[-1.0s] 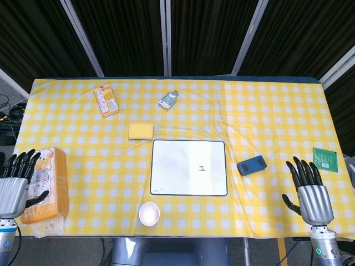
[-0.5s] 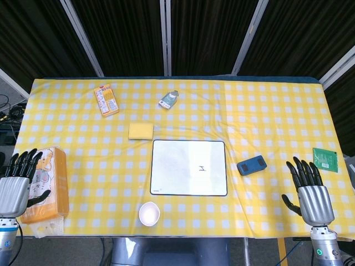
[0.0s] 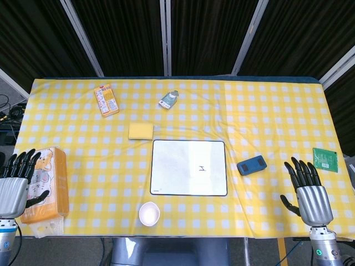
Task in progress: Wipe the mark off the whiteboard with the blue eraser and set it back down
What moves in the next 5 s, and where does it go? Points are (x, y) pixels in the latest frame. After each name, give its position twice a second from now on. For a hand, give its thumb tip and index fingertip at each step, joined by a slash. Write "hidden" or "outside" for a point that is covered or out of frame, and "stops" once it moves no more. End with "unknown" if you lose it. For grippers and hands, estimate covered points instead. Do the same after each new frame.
blue eraser: (252, 166) (252, 166) (252, 166) (252, 166) (252, 166) (252, 166) (252, 166) (252, 167) (245, 164) (221, 162) (194, 167)
left robot hand: (49, 191)/(41, 153) (47, 191)/(39, 152) (47, 190)/(39, 151) (46, 190)/(37, 151) (47, 189)/(39, 150) (49, 187)/(41, 149) (49, 186)/(41, 148) (49, 186)/(41, 148) (48, 186)/(40, 148) (48, 186)/(39, 147) (47, 185)/(37, 147)
right robot hand: (281, 196)/(285, 162) (278, 194)/(282, 162) (263, 190)/(258, 161) (252, 183)/(242, 158) (254, 179)/(243, 155) (253, 177)/(243, 156) (251, 176)/(242, 155) (251, 176)/(243, 157) (243, 174)/(237, 155) (220, 174)/(213, 154) (194, 178)/(186, 158)

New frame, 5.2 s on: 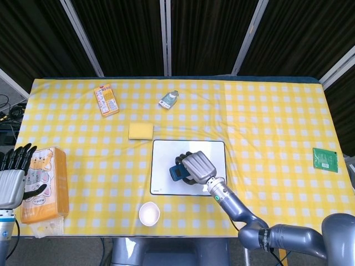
blue eraser: (185, 170) (182, 172) (189, 170) (192, 169) (187, 174) (194, 171) (215, 160) (229, 157) (234, 156) stops
right robot hand: (184, 180)/(176, 161) (181, 182)/(173, 163) (187, 179)/(181, 160) (191, 179)/(185, 159) (186, 183)/(179, 164) (192, 180)/(186, 160) (212, 169)/(209, 150) (225, 166)/(222, 147) (233, 166)/(229, 143) (240, 165)/(232, 137) (257, 173)/(255, 141)

